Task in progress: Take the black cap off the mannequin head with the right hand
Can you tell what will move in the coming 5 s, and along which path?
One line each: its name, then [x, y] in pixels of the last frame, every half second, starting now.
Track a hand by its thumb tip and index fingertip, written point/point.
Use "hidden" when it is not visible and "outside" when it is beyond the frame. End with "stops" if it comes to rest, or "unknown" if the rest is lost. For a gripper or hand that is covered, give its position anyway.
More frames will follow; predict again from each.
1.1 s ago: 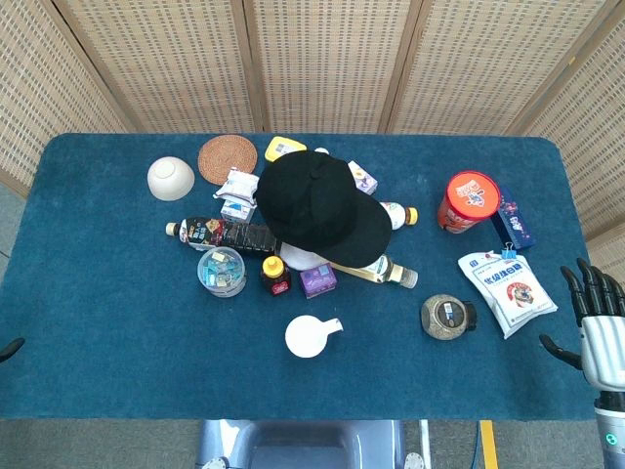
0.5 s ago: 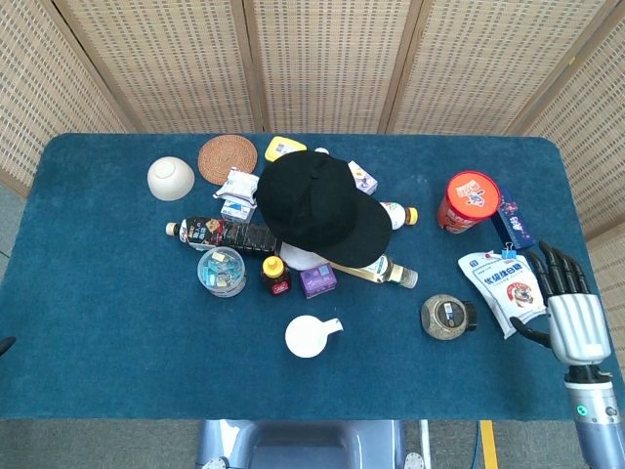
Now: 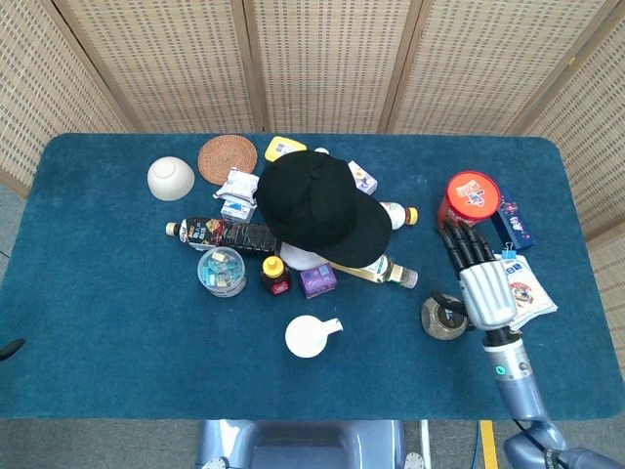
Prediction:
black baseball cap: [322, 207] [322, 207] [322, 207] [320, 211] [321, 210] [329, 189] [344, 156] [393, 111] [429, 171] [422, 210] [427, 244]
right robot hand: [434, 293]/[440, 229] [386, 280]/[384, 217] [360, 270]/[364, 211] [359, 266]/[363, 214] [366, 258]/[367, 222] [370, 236]/[371, 207] [381, 203]/[381, 177] [418, 161]/[416, 137] [440, 209]/[440, 184] [424, 249]/[423, 225] [410, 286]/[392, 233]
left robot hand: [24, 340]/[0, 267] [20, 338]/[0, 265] [20, 338]/[0, 265] [13, 335]/[0, 263] outside outside outside outside [12, 335]/[0, 261] [20, 337]/[0, 261] [26, 338]/[1, 260]

